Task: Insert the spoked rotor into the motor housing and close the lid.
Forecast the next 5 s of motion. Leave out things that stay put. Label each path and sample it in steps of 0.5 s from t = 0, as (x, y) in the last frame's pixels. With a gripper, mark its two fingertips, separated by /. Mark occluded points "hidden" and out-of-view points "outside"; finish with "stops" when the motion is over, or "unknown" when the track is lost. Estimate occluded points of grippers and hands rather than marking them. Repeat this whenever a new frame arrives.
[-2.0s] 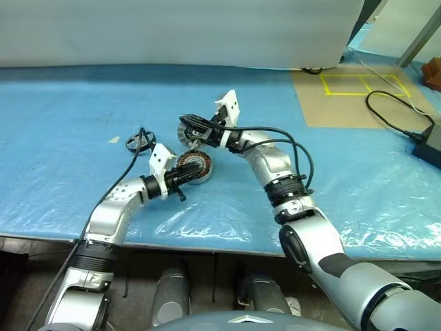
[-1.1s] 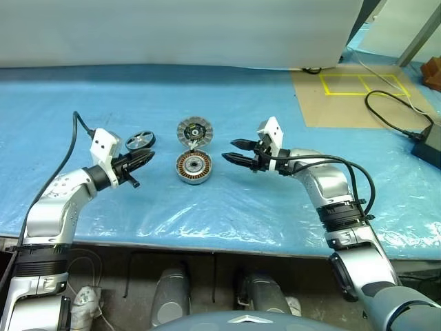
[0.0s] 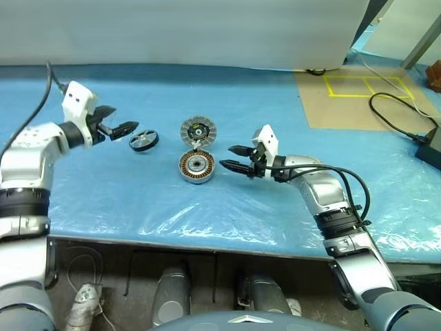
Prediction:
spoked rotor: (144, 141) (145, 140) (146, 139) (147, 140) (149, 140) (151, 139) (158, 140) (156, 139) stops
motor housing with copper coils: (197, 166) (198, 166) (199, 166) (200, 166) (201, 166) (203, 166) (207, 168) stops
round ribbed motor lid: (198, 132) (200, 132) (201, 132) (203, 131) (204, 131) (206, 132) (210, 134) stops
left gripper: (139, 123)/(116, 109) (145, 132)/(127, 121) (146, 131)/(129, 115) (148, 138)/(135, 122) (150, 145)/(141, 129) (151, 137)/(144, 118) (153, 132)/(145, 116) (154, 131)/(148, 118) (154, 137)/(150, 121) (156, 147)/(153, 132) (153, 147)/(150, 133)
right gripper: (218, 162)/(227, 149) (216, 170)/(225, 157) (220, 175)/(229, 162) (223, 180)/(233, 167) (226, 184)/(236, 172) (232, 173)/(241, 161) (237, 171)/(246, 159) stops

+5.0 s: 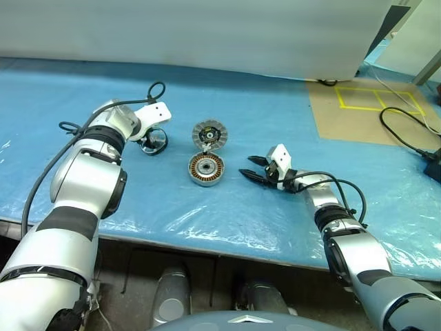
spoked rotor: (154, 141) (153, 141) (152, 141) (156, 140) (163, 136) (161, 137) (168, 152) (184, 161) (190, 159) stops
motor housing with copper coils: (207, 169) (206, 170) (206, 170) (205, 170) (204, 170) (201, 169) (202, 167) (202, 167) (201, 167) stops
round ribbed motor lid: (210, 135) (209, 136) (209, 136) (209, 136) (207, 137) (204, 132) (205, 131) (204, 131) (202, 131) (201, 131) (198, 132)
left gripper: (153, 147)/(150, 133) (152, 147)/(150, 134) (151, 148)/(151, 136) (155, 146)/(155, 136) (164, 141)/(161, 132) (163, 141)/(158, 132) (170, 158)/(165, 147) (185, 169)/(180, 157) (191, 167)/(186, 154) stops
right gripper: (238, 170)/(247, 157) (239, 169)/(247, 157) (239, 168)/(248, 157) (239, 168)/(248, 156) (238, 168)/(247, 156) (227, 166)/(236, 153) (227, 161)/(238, 148) (235, 154)/(245, 140) (232, 161)/(241, 147) stops

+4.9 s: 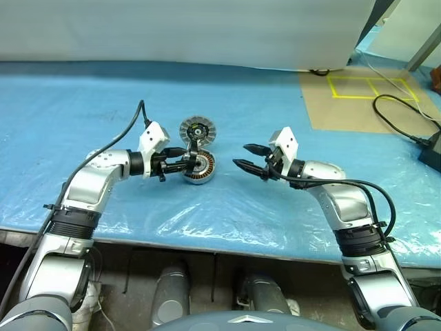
left gripper: (193, 165)/(187, 152) (189, 164)/(184, 151) (189, 161)/(184, 148) (190, 163)/(184, 148) (192, 163)/(187, 148) (192, 163)/(187, 148) (192, 164)/(186, 145) (196, 144)/(186, 126) (191, 159)/(181, 142) (194, 159)/(186, 140) (198, 164)/(192, 145)
right gripper: (232, 160)/(243, 146) (231, 161)/(242, 147) (229, 162)/(240, 148) (227, 164)/(238, 150) (227, 165)/(238, 152) (227, 166)/(238, 152) (227, 166)/(238, 152) (227, 167)/(238, 153) (223, 156)/(233, 142) (221, 159)/(231, 144) (224, 162)/(234, 148)

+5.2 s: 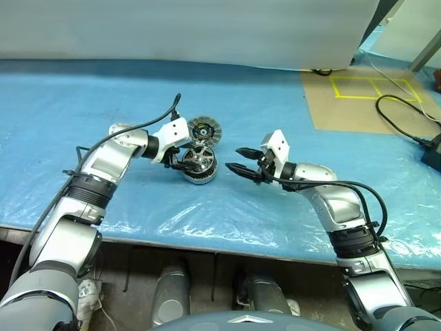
round ribbed motor lid: (204, 132) (203, 131) (203, 128) (198, 126) stops
left gripper: (199, 166)/(194, 147) (202, 167)/(198, 148) (202, 163)/(199, 147) (203, 159)/(201, 146) (203, 156)/(202, 143) (207, 151)/(206, 141) (207, 150)/(207, 146) (210, 151)/(209, 145) (205, 151)/(205, 144) (203, 150)/(203, 143) (203, 154)/(203, 140)
right gripper: (225, 163)/(235, 150) (225, 166)/(236, 152) (225, 166)/(235, 152) (225, 168)/(234, 154) (225, 169)/(235, 155) (224, 169)/(234, 155) (222, 170)/(232, 155) (222, 171)/(232, 157) (222, 173)/(232, 160) stops

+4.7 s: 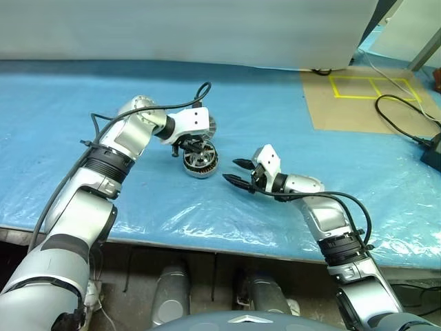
spoked rotor: (200, 155) (201, 154) (201, 154) (201, 154) (201, 154) (200, 157) (199, 156) (198, 150) (198, 143) (196, 150) (198, 148)
left gripper: (203, 150)/(203, 143) (203, 157)/(203, 138) (201, 160)/(201, 139) (203, 165)/(203, 140) (201, 166)/(201, 140) (203, 172)/(203, 143) (200, 170)/(201, 143) (201, 165)/(201, 137) (203, 159)/(204, 131) (197, 165)/(198, 138) (201, 163)/(201, 135)
right gripper: (223, 174)/(232, 161) (222, 177)/(232, 162) (222, 178)/(232, 164) (220, 180)/(230, 165) (224, 182)/(234, 168) stops

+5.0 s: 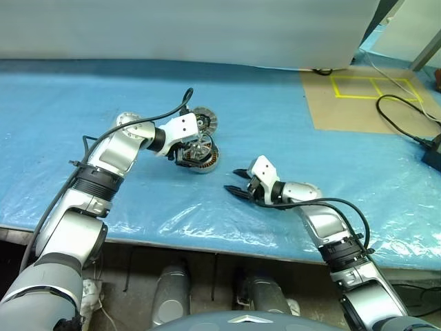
left gripper: (201, 163)/(201, 135) (201, 166)/(201, 137) (201, 168)/(202, 136) (213, 151)/(207, 122) (191, 155)/(176, 135) (188, 158)/(170, 145) (186, 155)/(175, 146) (181, 152)/(170, 145) (174, 149)/(163, 143) (179, 148)/(168, 142) (182, 149)/(172, 142)
right gripper: (223, 185)/(233, 171) (223, 187)/(233, 172) (223, 187)/(232, 172) (223, 185)/(232, 170) (215, 160)/(226, 143) (200, 145)/(213, 128) (199, 142)/(206, 132) (196, 144)/(201, 138) (192, 148)/(195, 144) (196, 147)/(199, 143) (200, 145)/(203, 141)

